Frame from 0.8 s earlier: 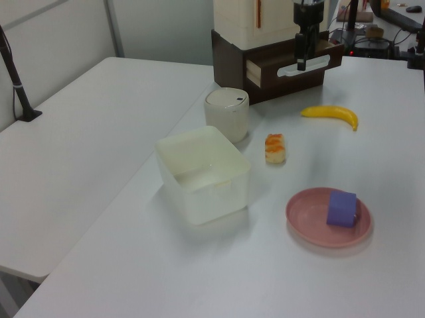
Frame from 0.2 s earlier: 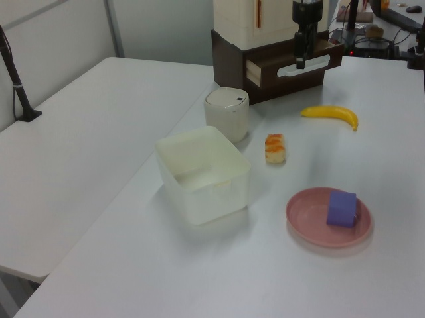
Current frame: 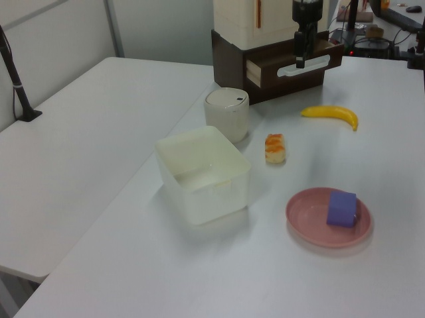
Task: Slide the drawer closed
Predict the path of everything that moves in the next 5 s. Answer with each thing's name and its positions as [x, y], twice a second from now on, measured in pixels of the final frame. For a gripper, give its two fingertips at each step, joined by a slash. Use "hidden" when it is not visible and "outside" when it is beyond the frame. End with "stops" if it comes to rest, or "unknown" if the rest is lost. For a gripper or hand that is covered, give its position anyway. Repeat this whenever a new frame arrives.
brown drawer with white handle: [296, 64] [296, 64] [296, 64] [296, 64] [296, 64] [296, 64] [296, 64] [296, 64] [296, 64] [291, 61] [288, 57]
gripper: [308, 54]/[300, 67] [308, 54]/[300, 67] [306, 59]/[301, 69] [303, 66]/[302, 67] [302, 66]/[302, 66] [306, 63]/[306, 63] [310, 70]/[310, 70] [311, 93]/[311, 93] [308, 86]/[308, 86] [298, 77]/[298, 77] [292, 75]/[292, 75]

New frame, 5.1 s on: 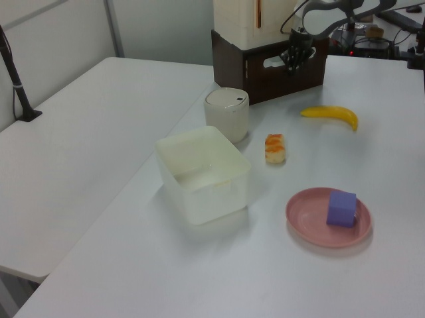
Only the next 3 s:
gripper: [290, 74]/[290, 74] [286, 73]/[286, 73] [285, 73]/[285, 74] [274, 78]/[273, 78] [272, 77]/[272, 77] [297, 63]/[296, 64] [306, 52]/[299, 63]

